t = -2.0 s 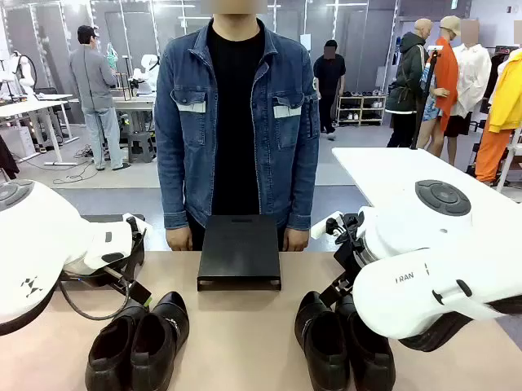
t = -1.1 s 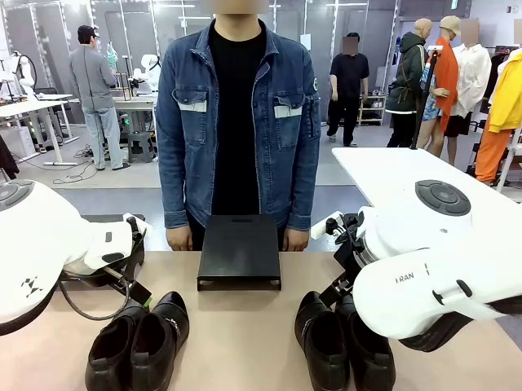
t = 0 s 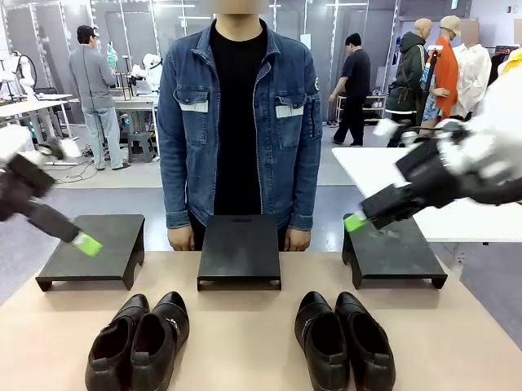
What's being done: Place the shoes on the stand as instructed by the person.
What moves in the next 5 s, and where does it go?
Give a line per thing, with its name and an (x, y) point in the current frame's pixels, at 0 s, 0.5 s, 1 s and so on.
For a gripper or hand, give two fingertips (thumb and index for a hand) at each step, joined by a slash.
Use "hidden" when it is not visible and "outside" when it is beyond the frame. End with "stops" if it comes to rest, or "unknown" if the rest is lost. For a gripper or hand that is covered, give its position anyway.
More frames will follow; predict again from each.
hand on the left: (193, 248)/(188, 252) (193, 248)/(188, 252) (193, 245)/(189, 250) (193, 243)/(190, 248) (179, 100)/(175, 104) (236, 185)/(231, 203) (232, 190)/(227, 208) (231, 189)/(225, 207) (240, 186)/(231, 205) stops
hand on the right: (286, 248)/(291, 253) (286, 248)/(291, 253) (288, 248)/(293, 252) (290, 247)/(294, 251) (297, 246)/(300, 251) (286, 235)/(289, 239) (288, 234)/(292, 238) (289, 236)/(294, 240) (302, 240)/(305, 245) (306, 243)/(309, 248) (306, 245)/(310, 250)
robot's left gripper: (93, 250)/(81, 241) outside outside outside outside outside outside outside outside (63, 256)/(35, 262) (110, 292)/(64, 292)
robot's right gripper: (375, 226)/(351, 224) (489, 235)/(500, 212) outside outside outside stops

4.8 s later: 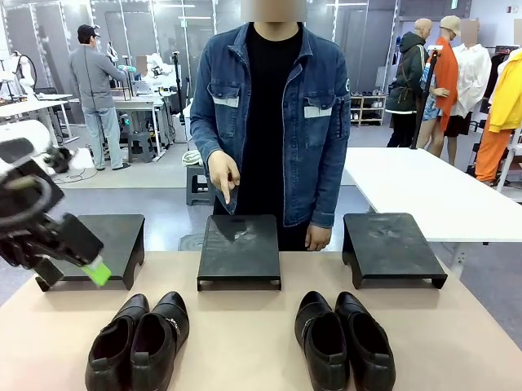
black leather shoe: (114, 345) (114, 345) (114, 345) (114, 345) (114, 345) (114, 345) (114, 345) (117, 344) (104, 329) (92, 319) (102, 303)
black leather shoe: (159, 344) (159, 344) (159, 344) (159, 344) (159, 344) (159, 344) (159, 344) (160, 343) (151, 325) (141, 313) (150, 297)
robot's left gripper: (101, 276)/(60, 276) (124, 295)/(76, 299) (140, 290)/(93, 298) (149, 307)/(102, 316) (155, 325)/(109, 332) (153, 343)/(123, 348) (144, 352)/(133, 353) (139, 352)/(135, 352) (134, 333)/(129, 333) (113, 308)/(108, 308) (113, 317)/(108, 316)

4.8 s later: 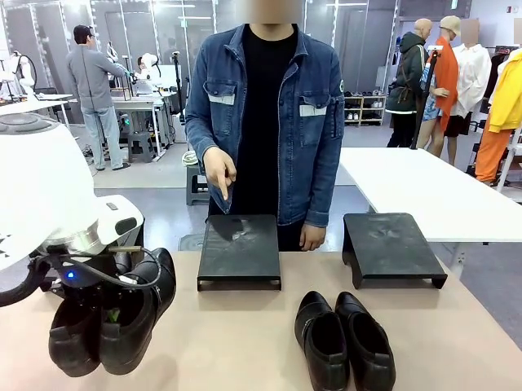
black leather shoe: (88, 318) (124, 281) (162, 246) (203, 226) (216, 227) (220, 232) (219, 237) stops
black leather shoe: (138, 312) (169, 276) (202, 242) (238, 224) (249, 225) (251, 231) (249, 236) stops
hand on the left: (234, 180)/(226, 200) (238, 180)/(229, 199) (242, 178)/(233, 197) (248, 175)/(241, 193) outside outside outside outside outside outside (209, 222)/(204, 227)
hand on the right: (301, 245)/(305, 250) (306, 242)/(310, 247) (312, 240)/(316, 245) (317, 240)/(320, 245) (317, 242)/(321, 247) (317, 243)/(321, 248) (317, 245)/(321, 250) (317, 245)/(321, 250) (317, 246)/(321, 250) (317, 246)/(320, 250) (310, 244)/(314, 248)
robot's left gripper: (113, 315)/(108, 315) (125, 302)/(120, 301) (187, 240)/(183, 240) (223, 227)/(219, 227) (232, 228)/(229, 228) (236, 234)/(233, 233) (238, 239)/(229, 238) (243, 237)/(227, 236) (251, 230)/(220, 229) stops

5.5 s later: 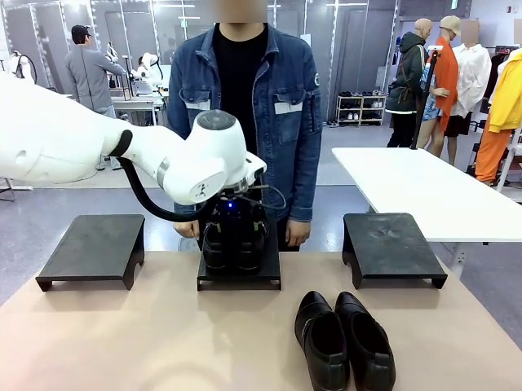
hand on the left: (197, 236)/(192, 237) (194, 235)/(189, 237) (191, 234)/(186, 236) (198, 228)/(192, 230) (189, 201)/(183, 206) (162, 156)/(153, 163) (125, 129)/(113, 132) (133, 186)/(113, 203) (139, 184)/(117, 202) (143, 179)/(122, 198) (145, 178)/(123, 196)
hand on the right: (287, 240)/(291, 245) (286, 243)/(290, 248) (285, 246)/(290, 250) (292, 248)/(296, 252) (295, 249)/(299, 253) (289, 248)/(293, 252) (278, 246)/(281, 250) (278, 241)/(282, 246) (286, 241)/(290, 247) (300, 243)/(303, 249) (303, 245)/(306, 250)
robot's left gripper: (254, 228)/(222, 228) (236, 198)/(201, 208) (151, 196)/(124, 215) (24, 210)/(26, 240) outside outside outside outside outside outside (22, 234)/(31, 272)

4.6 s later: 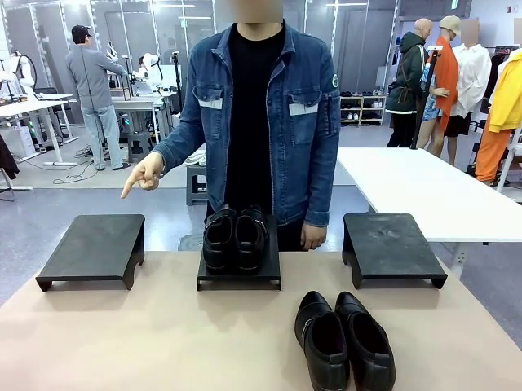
black leather shoe: (322, 343) (322, 343) (322, 343) (322, 343) (322, 343) (322, 343) (322, 343) (322, 343) (322, 343) (322, 343) (308, 333)
black leather shoe: (366, 344) (366, 344) (366, 344) (366, 344) (366, 344) (366, 344) (366, 344) (366, 344) (366, 344) (365, 344) (351, 335)
robot's left gripper: outside (50, 235)/(52, 273) (186, 243)/(155, 275) (286, 270)/(236, 289) (319, 284)/(268, 292) (354, 294)/(305, 299) (372, 311)/(325, 314) (367, 331)/(321, 331) (347, 342)/(333, 342) (343, 347)/(342, 347) (346, 349)/(343, 349)

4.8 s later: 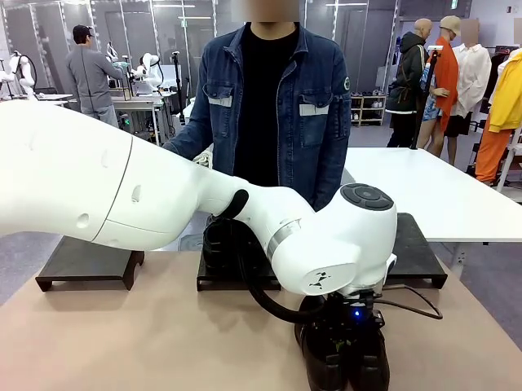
black leather shoe: (321, 344) (288, 318) (256, 292) (208, 269) (105, 258) (37, 249) (36, 250) (37, 248) (47, 234) (56, 232) (64, 231)
black leather shoe: (364, 345) (333, 320) (301, 295) (255, 272) (150, 259) (80, 249) (77, 248) (78, 247) (88, 234) (93, 232) (99, 230)
hand on the left: outside outside outside (153, 178)/(130, 195) (153, 177)/(129, 195) (154, 177)/(129, 195) (154, 177)/(130, 195) (155, 176)/(130, 194) (155, 173)/(130, 191) (153, 171)/(128, 188) (151, 168)/(126, 185)
robot's left gripper: (346, 349)/(342, 349) (349, 341)/(346, 341) (332, 294)/(328, 294) (230, 266)/(226, 265) (104, 253)/(101, 253) (45, 237)/(42, 237) (50, 242)/(47, 243) (49, 243)/(46, 244) (63, 228)/(60, 228) (75, 219)/(72, 219) (77, 225)/(75, 225)

